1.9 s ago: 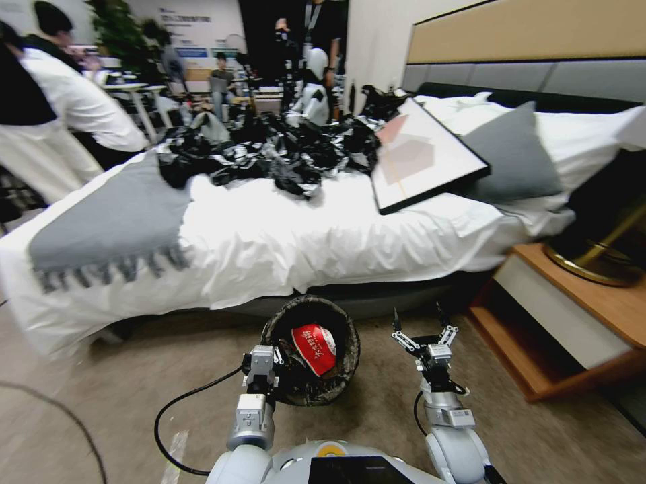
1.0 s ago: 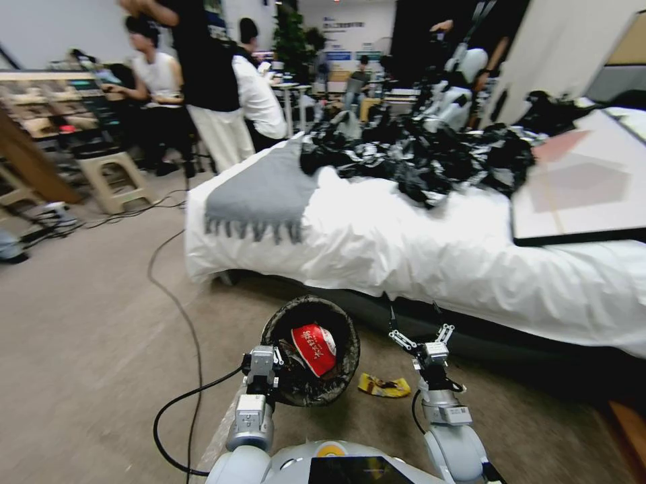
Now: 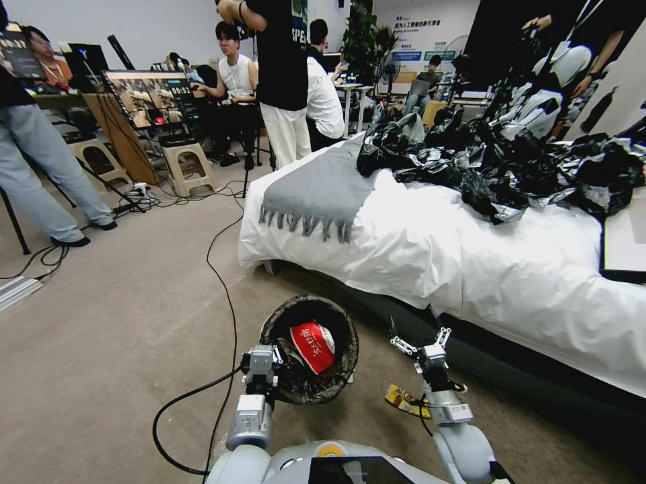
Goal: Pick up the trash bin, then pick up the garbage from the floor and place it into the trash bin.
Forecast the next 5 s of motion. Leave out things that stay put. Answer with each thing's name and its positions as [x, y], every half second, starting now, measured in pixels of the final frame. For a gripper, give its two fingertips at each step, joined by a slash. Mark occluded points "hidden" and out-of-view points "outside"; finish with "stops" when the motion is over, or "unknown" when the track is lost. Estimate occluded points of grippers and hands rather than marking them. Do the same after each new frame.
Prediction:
yellow snack wrapper: [408, 401] [408, 401] [408, 401] [408, 401] [408, 401] [409, 401] [405, 376] [398, 336] [391, 295] [358, 312] [337, 337]
robot's right gripper: [425, 312]/[389, 321] [411, 355]/[386, 373] [413, 377]/[394, 399] [415, 382]/[400, 404] [407, 391]/[393, 409] [396, 399]/[392, 404] [396, 399]/[396, 399] [391, 340]/[391, 340] [375, 285]/[375, 285] [329, 317]/[329, 317] [313, 342]/[313, 342]

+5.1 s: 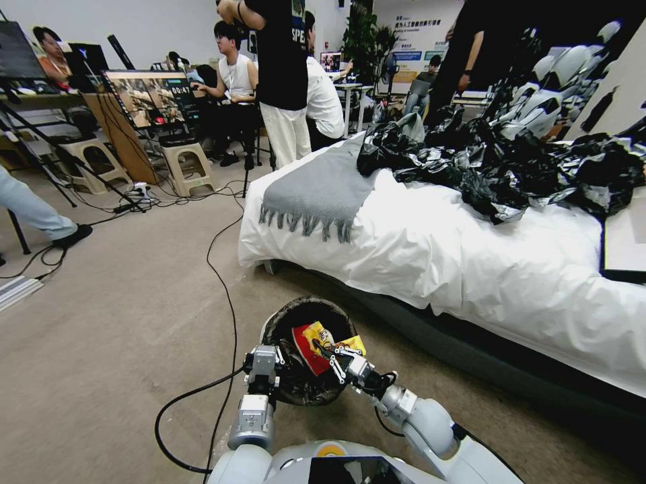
trash bin with black liner: [310, 351] [311, 352] [314, 354] [317, 356] [317, 357] [316, 357] [311, 354] [297, 347] stops
red paper cup: [314, 349] [314, 350] [316, 350] [319, 351] [319, 351] [319, 352] [314, 349] [303, 343] [297, 343] stops
yellow snack wrapper: [334, 342] [331, 343] [331, 348] [331, 354] [330, 357] [329, 360] [323, 359] [310, 352] stops
robot's left gripper: [272, 330]/[272, 330] [273, 330]/[273, 330] [275, 331]/[276, 331] [279, 333]/[280, 333] [282, 336]/[282, 336] [281, 337]/[281, 337] [273, 334]/[273, 334] [257, 328]/[257, 328] stops
robot's right gripper: [314, 342]/[314, 342] [315, 337]/[312, 341] [319, 328]/[304, 348] [320, 325]/[296, 354] [312, 307]/[285, 336] [334, 279]/[301, 306] [381, 257]/[340, 283] [447, 265]/[401, 275] [447, 282]/[404, 289] [439, 284]/[397, 293] [435, 281]/[394, 290]

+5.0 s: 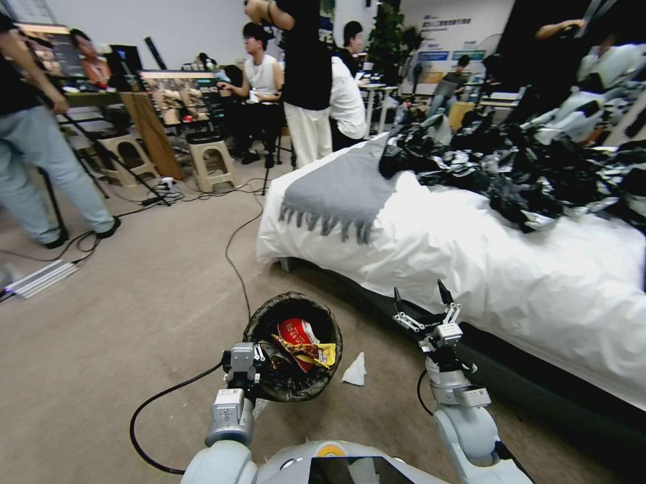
robot's right gripper: [435, 281]/[394, 290] [427, 279]/[386, 288] [399, 300]/[367, 307] [388, 333]/[362, 342] [382, 356]/[358, 365] [374, 363]/[351, 373] [371, 368]/[349, 376] [366, 370]/[353, 375] [364, 374]/[364, 374] [367, 372]/[367, 372] [367, 369]/[362, 371]

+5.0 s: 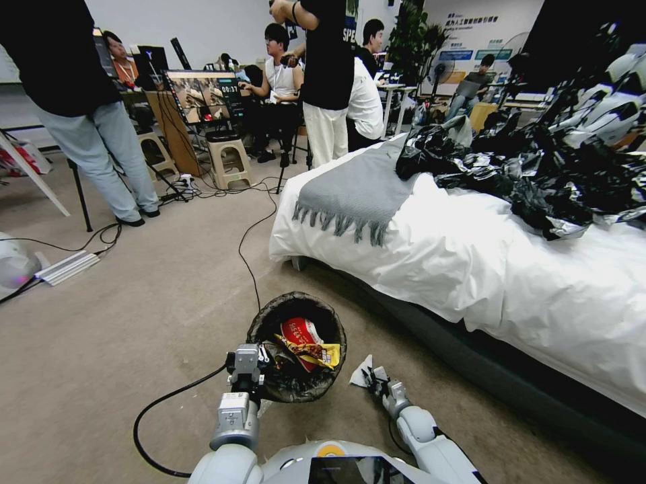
white tissue: [362, 373] [363, 374] [364, 374] [367, 371] [370, 350] [374, 307] [346, 318] [318, 329] [302, 334] [303, 330] [303, 327]
robot's right gripper: [367, 369]/[362, 371] [372, 373]/[358, 378] [368, 374]/[361, 377] [365, 374]/[365, 374] [371, 348]/[371, 348] [380, 274]/[380, 274] [315, 299]/[315, 299] [295, 331]/[295, 331] [301, 327]/[301, 327] [315, 317]/[300, 330] [326, 313]/[299, 337]

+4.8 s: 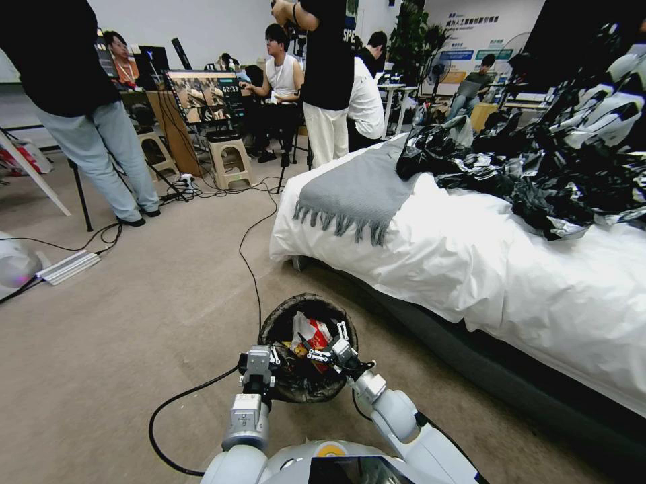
trash bin with black liner: [308, 349] [304, 348] [300, 347] [295, 346] [291, 343] [287, 341] [284, 337] [282, 335] [281, 335] [277, 342] [276, 354]
red paper cup: [314, 345] [310, 346] [307, 346] [303, 344] [299, 341] [297, 339] [294, 336] [292, 334] [291, 334] [288, 341] [288, 351]
yellow snack wrapper: [317, 354] [314, 355] [312, 355] [308, 352] [304, 349] [302, 347] [299, 343] [297, 341] [296, 340] [291, 344] [290, 353]
white tissue: [304, 327] [301, 328] [297, 328] [293, 324] [289, 322] [286, 320] [283, 316] [281, 314] [280, 314] [276, 325] [275, 340]
robot's left gripper: [268, 330]/[268, 330] [268, 331]/[268, 331] [261, 330]/[261, 330] [255, 329]/[255, 329] [251, 326]/[251, 326] [248, 324]/[248, 324] [243, 322]/[244, 322] [239, 319]/[240, 319] [240, 319]/[241, 319] [235, 335]/[235, 335] [238, 346]/[239, 346]
robot's right gripper: [322, 314]/[299, 335] [325, 313]/[298, 339] [357, 276]/[318, 298] [413, 273]/[370, 282] [419, 278]/[377, 286] [419, 279]/[377, 286] [409, 279]/[368, 287] [407, 280]/[367, 289] [407, 281]/[367, 289] [408, 285]/[368, 294] [405, 286]/[365, 297]

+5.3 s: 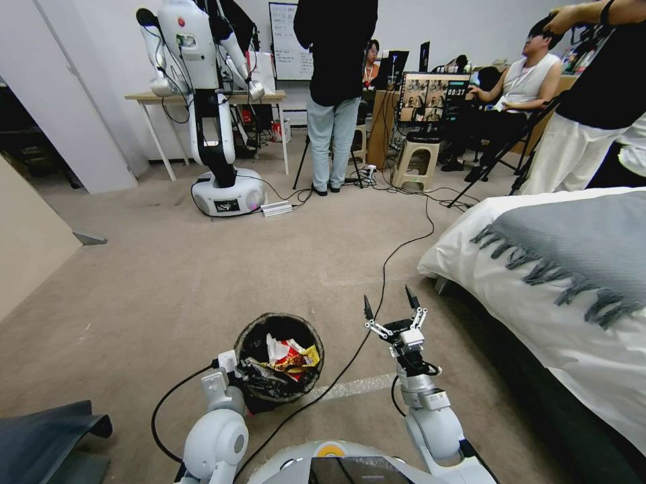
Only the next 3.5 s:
yellow snack wrapper: [293, 360] [291, 359] [284, 358] [277, 356] stops
robot's left gripper: [243, 356]/[243, 356] [244, 363]/[244, 363] [245, 369]/[249, 367] [240, 372]/[255, 363] [228, 370]/[256, 356] [212, 344]/[249, 331] [200, 313]/[247, 311] [204, 318]/[250, 317]

